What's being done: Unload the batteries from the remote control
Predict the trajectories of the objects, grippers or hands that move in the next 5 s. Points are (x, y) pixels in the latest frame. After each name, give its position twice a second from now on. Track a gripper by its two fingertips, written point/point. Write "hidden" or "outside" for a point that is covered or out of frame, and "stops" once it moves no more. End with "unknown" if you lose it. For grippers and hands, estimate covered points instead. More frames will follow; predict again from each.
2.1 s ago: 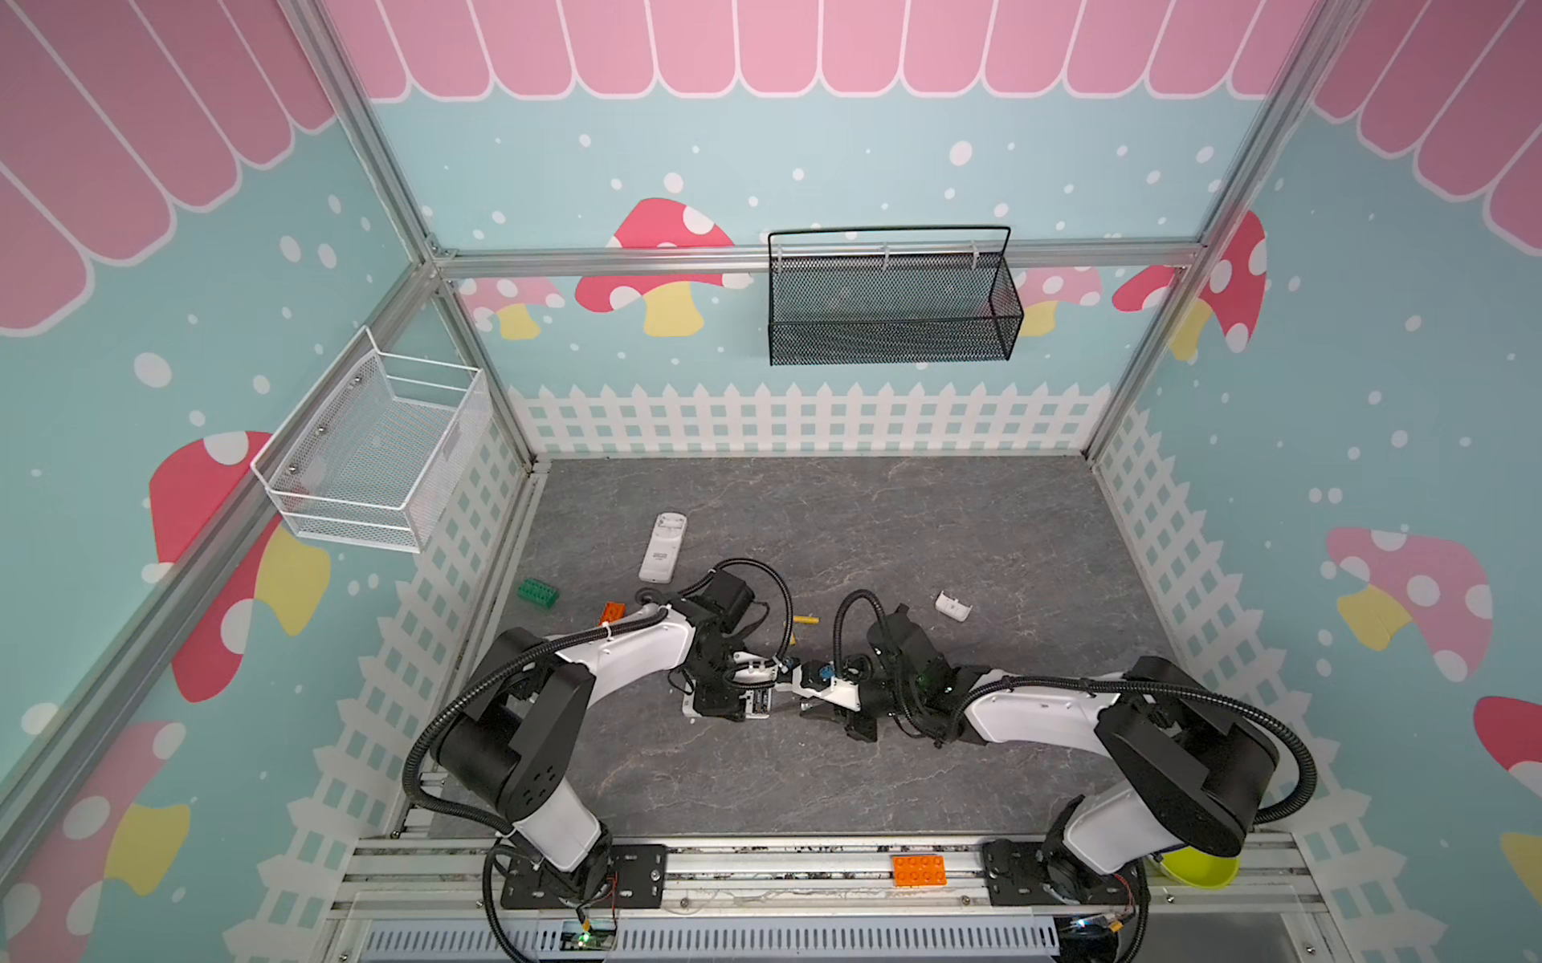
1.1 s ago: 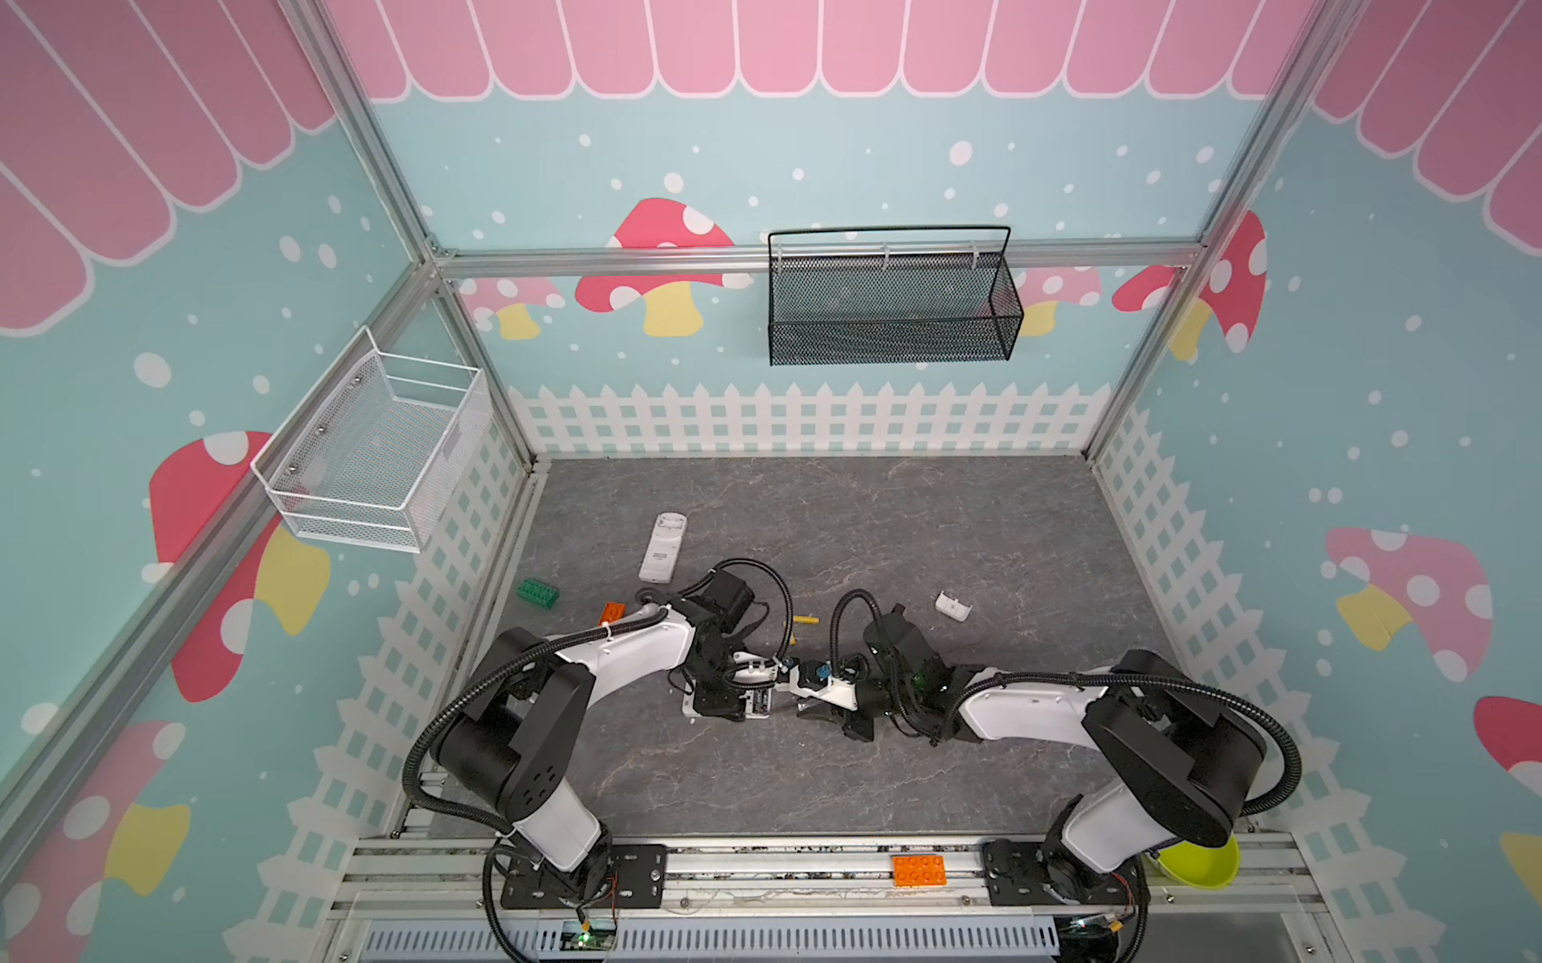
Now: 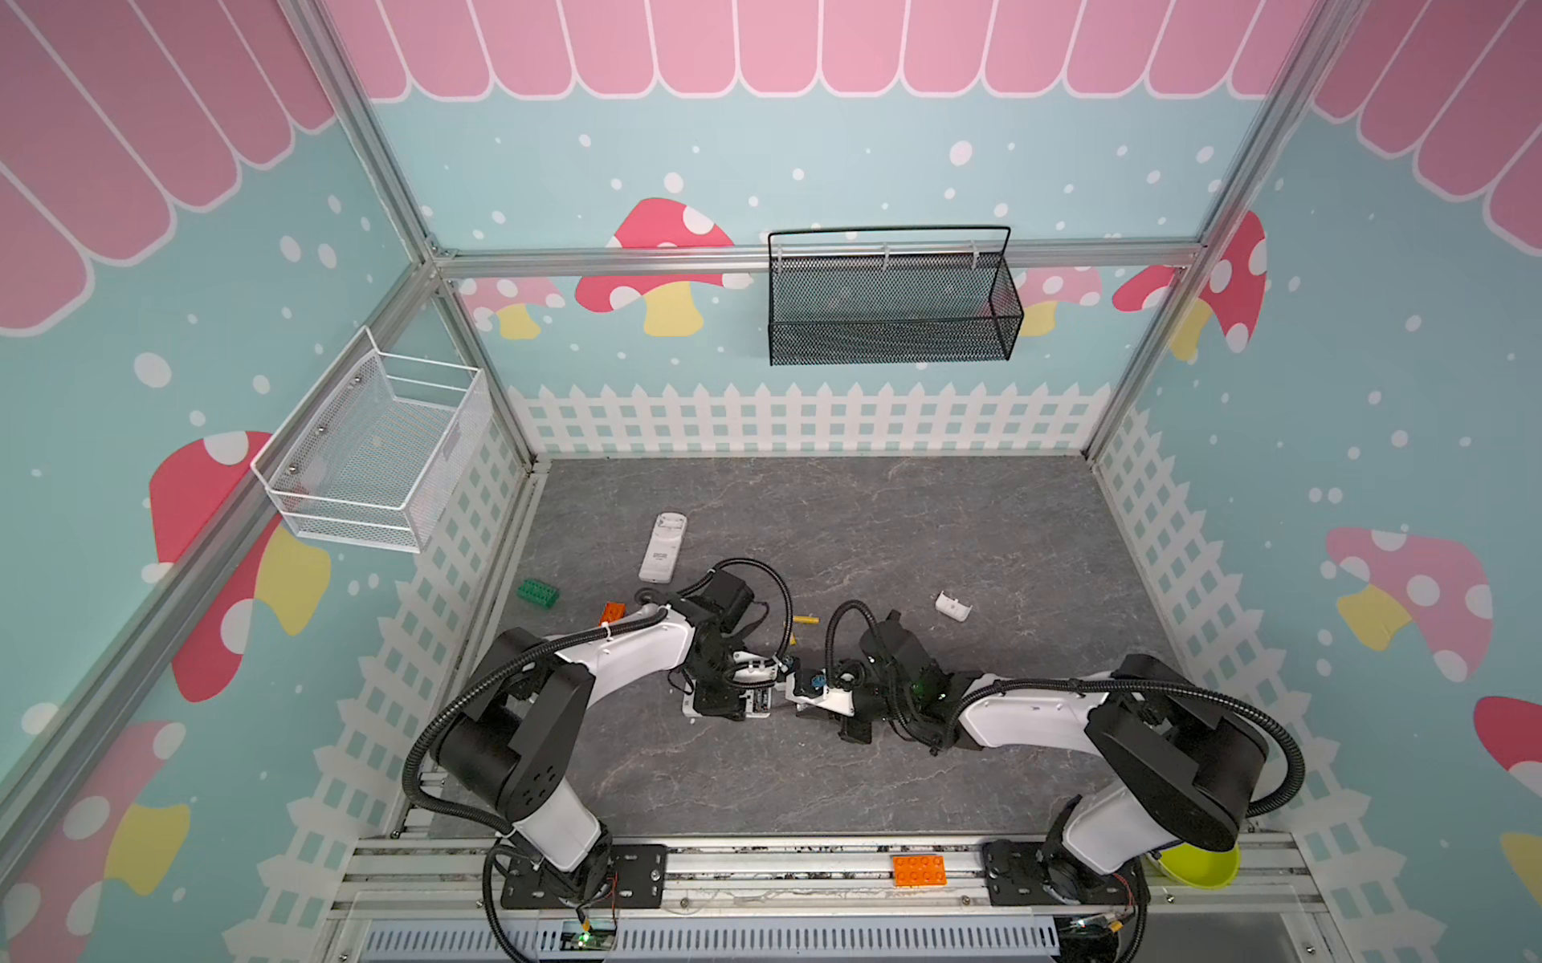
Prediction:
black battery: (759, 698) (772, 690) (783, 684) stops
robot's right gripper: (799, 712)/(800, 701) (797, 697)/(798, 686) (810, 687)/(812, 676) (824, 686)/(827, 676) (828, 687)/(832, 677) (821, 709)/(825, 702) (816, 684)/(820, 681) (803, 683)/(807, 683) stops

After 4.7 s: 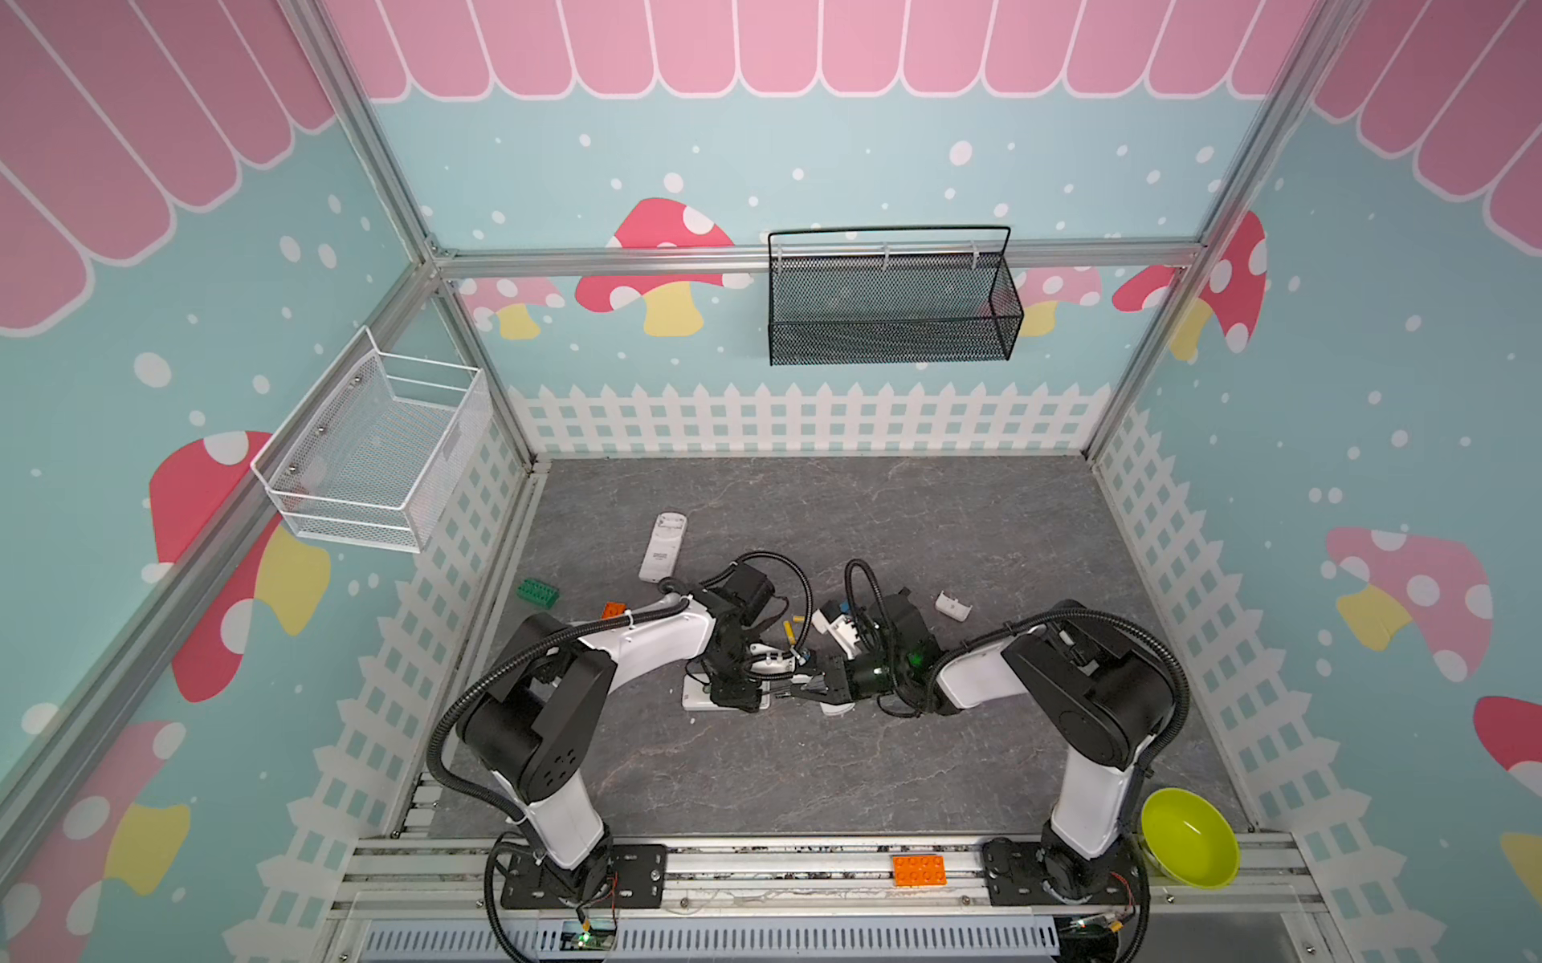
black battery: hidden hidden hidden hidden hidden hidden hidden (749, 604) (745, 591) (741, 578) (740, 573)
clear-handled screwdriver: (781, 686) (781, 686) (781, 686) (779, 686) (778, 686) (776, 684) (774, 673) (836, 630) (878, 622) (891, 626) (894, 630)
robot's left gripper: (756, 678)/(754, 708) (756, 678)/(754, 707) (756, 678)/(754, 707) (757, 672)/(754, 710) (761, 647)/(756, 707) (743, 649)/(743, 706) (738, 641)/(741, 689) (758, 577)/(771, 618) (735, 545)/(736, 547) (738, 564)/(739, 566) (737, 566)/(738, 568)
robot's right gripper: (797, 685)/(801, 685) (794, 690)/(798, 689) (791, 690)/(795, 690) (789, 689)/(792, 688) (789, 688)/(791, 688) (787, 684)/(790, 684) (782, 672)/(784, 672) (840, 633)/(844, 633) (893, 628)/(898, 627) (903, 633)/(909, 633) (903, 639)/(908, 639)

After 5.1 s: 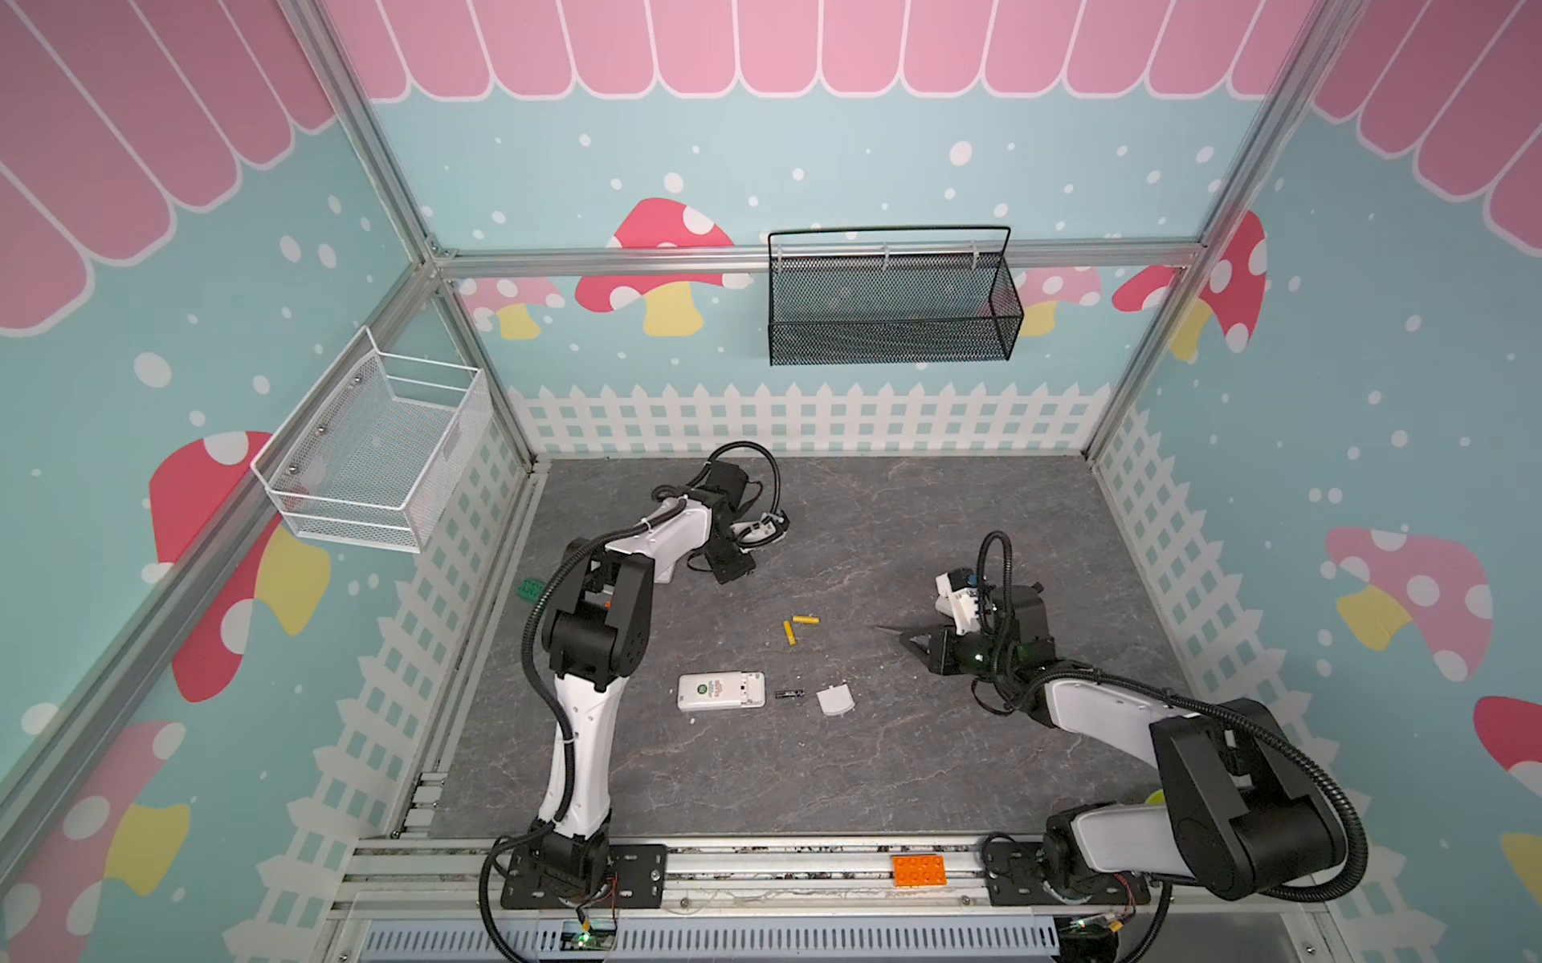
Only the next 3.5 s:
clear-handled screwdriver: (894, 631) (899, 633) (901, 652) (897, 664) stops
robot's left gripper: (736, 565)/(738, 567) (694, 479)/(725, 505) (638, 544)/(693, 562) (641, 585)/(696, 597) (628, 563)/(685, 573) (608, 591)/(667, 593) (596, 572)/(655, 568) (595, 573)/(655, 569)
robot's right gripper: (902, 638)/(908, 638) (905, 638)/(911, 639) (902, 636)/(913, 637) (913, 570)/(962, 562) (1017, 589)/(1082, 586) (1010, 597)/(1072, 594) (998, 588)/(1060, 584) (998, 580)/(1061, 577)

